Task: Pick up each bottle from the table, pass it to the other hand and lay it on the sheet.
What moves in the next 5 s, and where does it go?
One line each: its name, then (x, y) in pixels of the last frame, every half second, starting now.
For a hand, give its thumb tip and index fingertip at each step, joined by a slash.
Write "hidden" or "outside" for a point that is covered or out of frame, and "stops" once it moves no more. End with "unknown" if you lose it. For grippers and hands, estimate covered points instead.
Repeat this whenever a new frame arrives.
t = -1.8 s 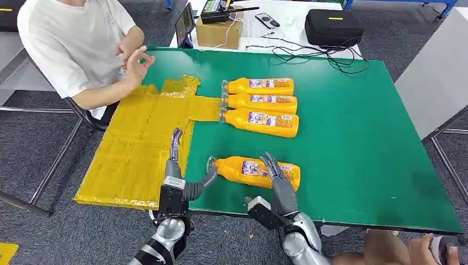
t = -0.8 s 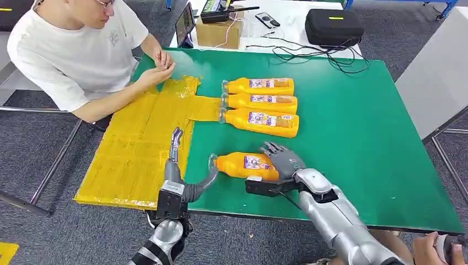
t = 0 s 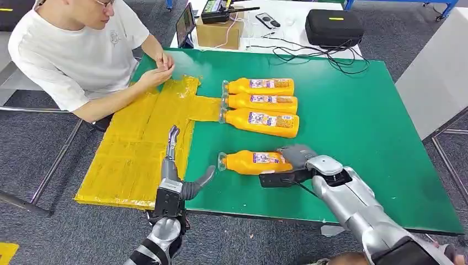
orange detergent bottle: (264, 163) (270, 161) (276, 159) (244, 172) (213, 185) (198, 188) (187, 188) (185, 190) (195, 179) (184, 167) (166, 155)
left robot hand: (214, 167)/(175, 126) (208, 177)/(171, 140) (202, 187)/(166, 154) (216, 199)/(188, 155) (230, 211)/(211, 157) (227, 210)/(213, 160) (220, 206)/(211, 164) (208, 209)/(203, 173) (205, 197)/(197, 163) (185, 182)/(178, 150) (171, 169)/(164, 141)
right robot hand: (276, 174)/(278, 150) (279, 182)/(286, 154) (281, 190)/(293, 157) (256, 206)/(259, 165) (230, 222)/(225, 173) (222, 222)/(212, 174) (217, 218)/(204, 173) (212, 234)/(204, 176) (227, 226)/(220, 169) (233, 222)/(223, 166) (230, 217)/(219, 169)
human hand (person in white shirt) on the left: (167, 69)/(174, 65) (168, 70)/(174, 70) (169, 72)/(175, 74) (169, 73)/(175, 75) (169, 74)/(175, 76) (169, 74)/(174, 76) (168, 73)/(174, 76) (167, 72)/(173, 76) (167, 72)/(173, 75) (165, 71)/(171, 73) (194, 85)/(204, 85)
human hand (person in white shirt) on the right: (161, 58)/(165, 69) (163, 60)/(167, 70) (165, 62)/(169, 71) (166, 64)/(170, 72) (167, 65)/(171, 73) (166, 65)/(171, 73) (165, 64)/(170, 72) (164, 63)/(170, 72) (164, 64)/(170, 72) (136, 68)/(138, 75) (102, 80)/(98, 87)

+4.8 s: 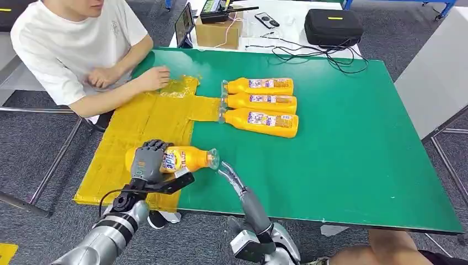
orange detergent bottle: (170, 160) (161, 149) (163, 150) (164, 151) (160, 135) (155, 115) (151, 99) stops
orange detergent bottle: (260, 122) (260, 122) (265, 166) (266, 174) (271, 175) (276, 175) (281, 175) (281, 168) (283, 163) (283, 162) (271, 161)
left robot hand: (174, 173)/(168, 143) (167, 163)/(159, 136) (176, 161)/(169, 131) (183, 142)/(181, 117) (188, 149)/(177, 118) (192, 162)/(170, 124) (195, 172)/(164, 128) (195, 169)/(165, 125) (195, 171)/(165, 128) (198, 181)/(171, 137) (205, 196)/(180, 150)
right robot hand: (230, 219)/(219, 169) (230, 215)/(220, 170) (235, 211)/(224, 166) (241, 206)/(232, 163) (256, 202)/(253, 160) (274, 198)/(277, 157) (286, 193)/(292, 153) (276, 183)/(280, 147) (279, 175)/(281, 147) (279, 174)/(282, 150) (268, 176)/(275, 149)
human hand (person in white shirt) on the left: (164, 69)/(169, 70) (238, 110)/(257, 106) (249, 161)/(272, 156) (205, 93)/(215, 88) (169, 76)/(175, 74) (139, 79)/(144, 81) (120, 68)/(126, 72) (130, 31)/(142, 30) (127, 35)/(139, 31) stops
human hand (person in white shirt) on the right: (94, 72)/(88, 79) (114, 92)/(113, 100) (117, 93)/(115, 101) outside outside outside outside (110, 92)/(107, 99) outside outside outside

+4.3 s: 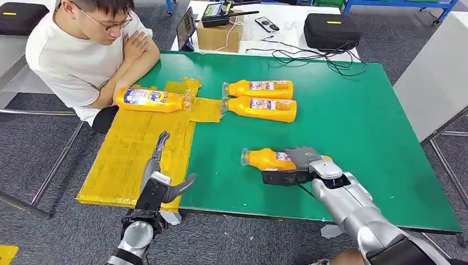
orange detergent bottle: (287, 162) (276, 162) (264, 161) (249, 164) (219, 177) (195, 188) (189, 193) (185, 196) (190, 189) (195, 182) (197, 169)
left robot hand: (195, 175)/(167, 132) (202, 190)/(176, 145) (210, 205)/(186, 157) (217, 216)/(193, 166) (221, 211)/(195, 160) (224, 206)/(196, 154) (216, 210)/(198, 163) (211, 212)/(200, 169) (216, 203)/(207, 162) (220, 194)/(213, 155) (210, 185)/(205, 143)
right robot hand: (284, 173)/(284, 150) (272, 175)/(278, 150) (261, 178)/(271, 149) (248, 183)/(260, 151) (229, 200)/(229, 161) (213, 213)/(204, 169) (207, 218)/(193, 172) (203, 223)/(187, 174) (208, 228)/(197, 172) (212, 234)/(208, 169) (210, 249)/(204, 177)
human hand (operator) on the left: outside outside outside (453, 242)/(436, 229) (460, 245)/(446, 232) (464, 245)/(452, 231) (466, 237)/(457, 222) (465, 232)/(456, 216) (451, 238)/(435, 229) (438, 244)/(414, 242) (411, 232)/(388, 235)

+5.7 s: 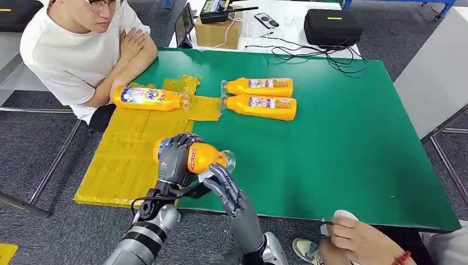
orange detergent bottle: (192, 156) (176, 152) (173, 150) (187, 149) (184, 158) (169, 157) (158, 153) (148, 132) (144, 118) stops
orange detergent bottle: (260, 108) (260, 108) (260, 108) (280, 127) (279, 166) (267, 172) (265, 175) (264, 174) (262, 173) (262, 170) (267, 165)
left robot hand: (199, 176)/(199, 136) (187, 165)/(185, 135) (184, 164)/(182, 135) (200, 162)/(197, 127) (207, 157)/(205, 117) (193, 136)/(174, 94) (175, 152)/(144, 105) (174, 164)/(134, 114) (181, 163)/(136, 113) (185, 160)/(139, 111) (188, 163)/(143, 114)
right robot hand: (208, 258)/(204, 180) (216, 256)/(205, 177) (219, 253)/(208, 173) (226, 246)/(214, 169) (227, 243)/(218, 169) (235, 241)/(232, 176) (264, 226)/(268, 175) (276, 214)/(281, 171) (267, 201)/(269, 159) (259, 188)/(264, 149) (265, 182)/(273, 146)
human hand (person in white shirt) on the left: (123, 34)/(136, 29) (124, 37)/(136, 32) (219, 82)/(230, 78) (264, 124)/(284, 116) (260, 160)/(286, 156) (221, 158)/(241, 158) (152, 142)/(158, 153) (124, 118)/(129, 128) (127, 105)/(132, 112) (130, 103)/(132, 111) (131, 103)/(133, 111)
human hand (operator) on the left: (352, 220)/(333, 219) (331, 214)/(312, 216) (363, 209)/(337, 213) (406, 205)/(374, 204) (456, 224)/(432, 210) (467, 253)/(455, 240) outside outside outside outside outside
human hand (operator) on the right: outside outside outside outside outside outside (452, 167)/(434, 152) (444, 174)/(426, 159) (438, 177)/(420, 161) (434, 165)/(421, 148) (437, 154)/(425, 139)

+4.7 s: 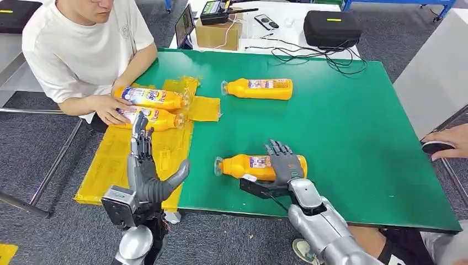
orange detergent bottle: (263, 167) (270, 164) (278, 160) (283, 160) (286, 161) (290, 163) (234, 172) (206, 185) (197, 185) (196, 175) (199, 167)
left robot hand: (186, 161)/(141, 112) (189, 165)/(145, 115) (192, 169)/(148, 119) (202, 184)/(165, 131) (215, 201)/(185, 145) (227, 219)/(205, 160) (239, 219)/(209, 162) (239, 203)/(207, 150) (231, 199)/(205, 148) (224, 195)/(209, 157) (217, 186)/(194, 149)
right robot hand: (258, 184)/(266, 146) (270, 180)/(278, 147) (281, 175)/(289, 148) (282, 176)/(296, 148) (280, 179)/(300, 149) (279, 182)/(305, 149) (241, 193)/(245, 150) (222, 206)/(214, 160) (216, 207)/(206, 164) (207, 218)/(211, 161) (214, 226)/(223, 164)
human hand (operator) on the right: (433, 157)/(422, 141) (440, 151)/(428, 138) (448, 145)/(433, 135) (451, 153)/(438, 149) (455, 164)/(442, 167) (458, 176)/(446, 185) (463, 217)/(454, 225) (460, 238)/(448, 237) (463, 243)/(448, 240) (465, 224)/(455, 218) (465, 206)/(456, 198)

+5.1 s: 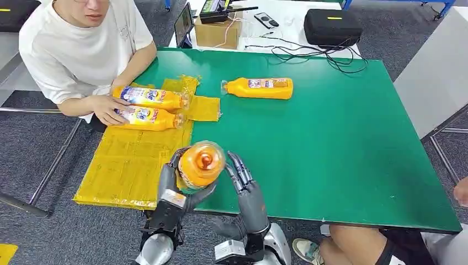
orange detergent bottle: (200, 166) (191, 163) (185, 157) (186, 152) (199, 160) (203, 161) (181, 163) (157, 160) (135, 140) (130, 138) (129, 138)
orange detergent bottle: (259, 88) (259, 88) (259, 88) (259, 88) (272, 94) (298, 152) (276, 163) (257, 171) (255, 167) (253, 164) (252, 163)
left robot hand: (215, 184)/(189, 147) (197, 178)/(184, 145) (186, 170)/(183, 141) (198, 167)/(195, 134) (228, 182)/(227, 138) (229, 157)/(207, 105) (204, 173)/(168, 118) (186, 185)/(140, 126) (199, 178)/(156, 119) (205, 178)/(164, 121) (209, 180)/(170, 125)
right robot hand: (216, 228)/(226, 165) (224, 224)/(231, 164) (231, 218)/(235, 161) (235, 211)/(239, 157) (241, 207)/(244, 154) (236, 217)/(241, 160) (262, 211)/(265, 162) (281, 202)/(284, 160) (272, 184)/(276, 144) (273, 178)/(275, 143) (274, 174)/(273, 148)
human hand (person in white shirt) on the left: (131, 104)/(133, 111) (131, 104)/(133, 111) (139, 97)/(145, 100) (187, 86)/(200, 79) (258, 94)/(275, 88) (277, 152)/(301, 146) (223, 162)/(243, 155) (166, 162)/(182, 158) (112, 131)/(121, 143) (96, 146)/(96, 161) (93, 153)/(90, 167)
human hand (operator) on the left: outside outside (363, 223)/(340, 224) (405, 213)/(377, 210) (467, 216)/(439, 198) outside outside outside outside outside outside
human hand (operator) on the right: (465, 203)/(456, 195) (466, 200)/(457, 193) (465, 197)/(456, 190) (464, 194)/(453, 187) (464, 196)/(453, 189) (467, 176)/(464, 167) (446, 170)/(435, 158) (426, 168)/(409, 153) (415, 177)/(398, 162) (412, 178)/(398, 163) (419, 173)/(404, 162)

